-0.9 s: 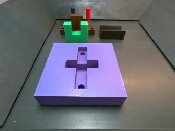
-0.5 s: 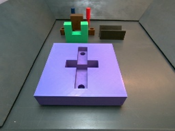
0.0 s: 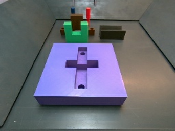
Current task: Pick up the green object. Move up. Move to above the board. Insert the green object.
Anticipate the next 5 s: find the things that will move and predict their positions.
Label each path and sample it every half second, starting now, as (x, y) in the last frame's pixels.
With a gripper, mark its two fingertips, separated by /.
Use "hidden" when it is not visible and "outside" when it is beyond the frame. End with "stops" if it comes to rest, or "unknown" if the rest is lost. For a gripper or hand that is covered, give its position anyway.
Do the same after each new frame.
green U-shaped block: (76, 33) (76, 33) (76, 33) (77, 33) (76, 32) (75, 28) (75, 24) (75, 17) hidden hidden hidden
gripper: (94, 5)/(74, 6) (96, 18)/(77, 20) (95, 23)/(76, 25) (89, 29)/(81, 29) (88, 28)/(80, 28) (87, 27)/(79, 28) (88, 26)/(79, 26) (88, 11)/(79, 11) outside outside outside

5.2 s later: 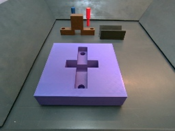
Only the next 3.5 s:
green U-shaped block: hidden (64, 0) (76, 17) (80, 28) (82, 38) (84, 48) (81, 50) (80, 50)
gripper: outside outside (99, 1)/(82, 1) (112, 36)/(97, 36) (109, 42)/(95, 42) (104, 43)/(90, 43) (102, 45)/(89, 45) (98, 45)/(85, 45)

